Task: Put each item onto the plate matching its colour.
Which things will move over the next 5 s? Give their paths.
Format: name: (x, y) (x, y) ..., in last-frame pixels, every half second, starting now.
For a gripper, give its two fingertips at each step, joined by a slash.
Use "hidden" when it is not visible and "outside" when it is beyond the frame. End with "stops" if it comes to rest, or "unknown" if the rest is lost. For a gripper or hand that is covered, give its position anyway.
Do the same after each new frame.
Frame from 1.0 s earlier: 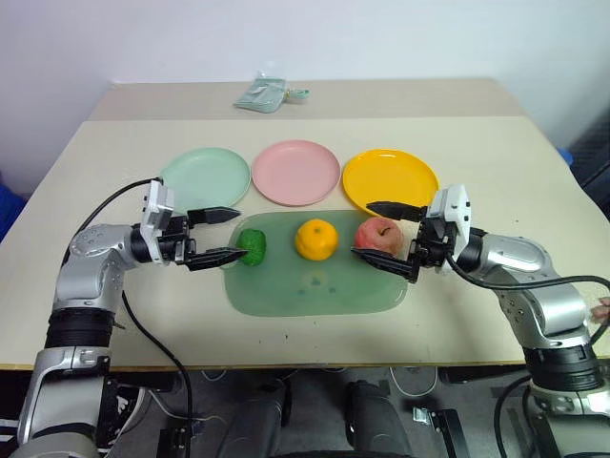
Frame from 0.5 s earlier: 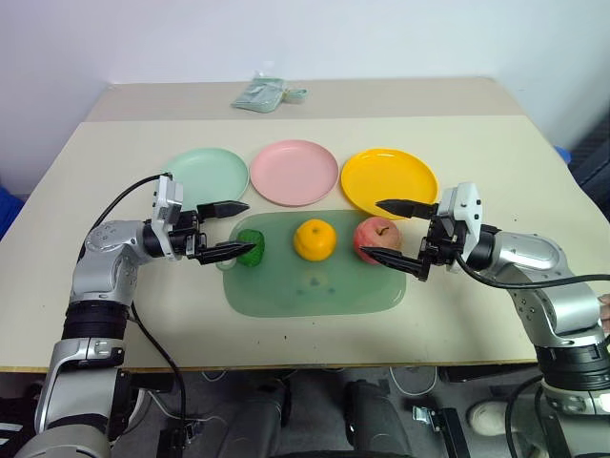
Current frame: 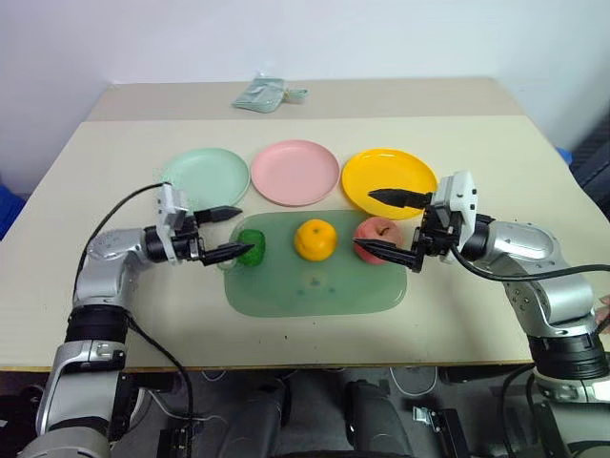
green lime: (251, 247) (251, 247) (238, 213) (189, 165) (195, 201) (177, 196) (176, 196) (183, 194) (182, 194) (185, 194) hidden
orange: (315, 239) (315, 239) (315, 239) (315, 239) (315, 239) (312, 239) (312, 239) (315, 239) (308, 228) (336, 163) (375, 180)
left gripper: (243, 211)/(254, 245) (265, 223)/(277, 258) (247, 194)/(264, 220) (183, 156)/(211, 159) (232, 123)/(265, 145) (301, 189)/(312, 227) (259, 198)/(268, 235) (242, 209)/(251, 248) (246, 208)/(253, 248) (249, 191)/(261, 230) (249, 184)/(261, 224)
right gripper: (368, 194)/(353, 239) (366, 195)/(350, 241) (366, 190)/(350, 237) (359, 155)/(335, 199) (361, 158)/(337, 202) (364, 159)/(341, 204) (316, 173)/(296, 217) (313, 208)/(297, 245) (309, 203)/(295, 234) (340, 138)/(321, 159) (376, 133)/(347, 155)

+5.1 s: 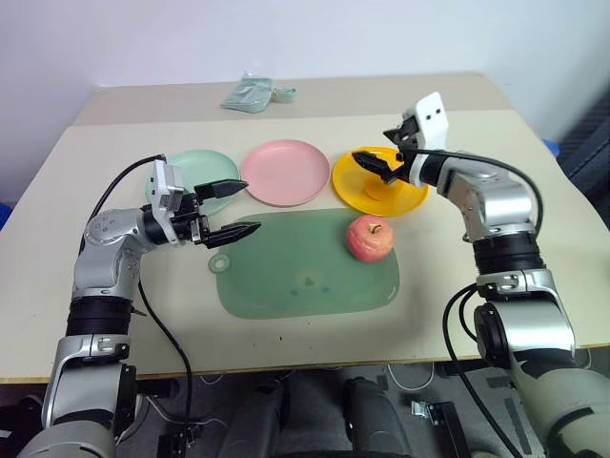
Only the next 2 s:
red apple: (370, 239) (370, 239) (372, 239) (336, 216) (292, 186)
left gripper: (249, 183)/(261, 223) (254, 200)/(263, 239) (255, 200)/(265, 239) (248, 195)/(262, 231) (239, 189)/(259, 221)
right gripper: (383, 133)/(352, 154) (366, 203)/(350, 239) (371, 215)/(354, 247) (335, 194)/(317, 221) (289, 169)/(272, 189)

